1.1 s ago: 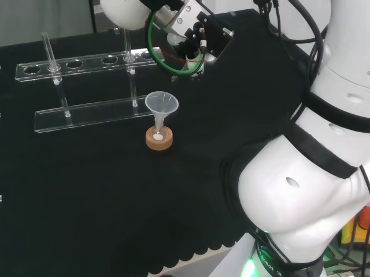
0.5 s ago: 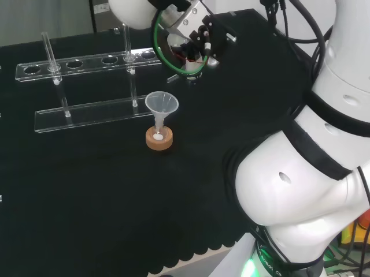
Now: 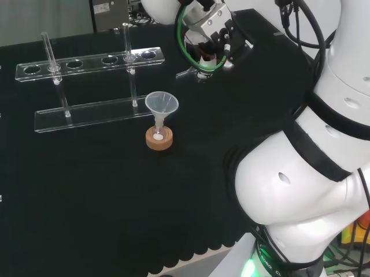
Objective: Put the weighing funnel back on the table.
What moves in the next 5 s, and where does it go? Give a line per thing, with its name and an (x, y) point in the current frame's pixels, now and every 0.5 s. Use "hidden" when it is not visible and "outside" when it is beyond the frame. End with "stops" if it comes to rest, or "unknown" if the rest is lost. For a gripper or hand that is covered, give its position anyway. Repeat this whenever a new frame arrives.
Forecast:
glass weighing funnel: (195, 69) (201, 73) (205, 77) (209, 82) (207, 91) (206, 100) (205, 104) (204, 107) (203, 108) (202, 109) (201, 110)
robot's hand: (204, 69) (208, 74) (219, 73) (216, 84) (213, 93) (211, 101) (209, 106) (209, 109) (208, 111) stops

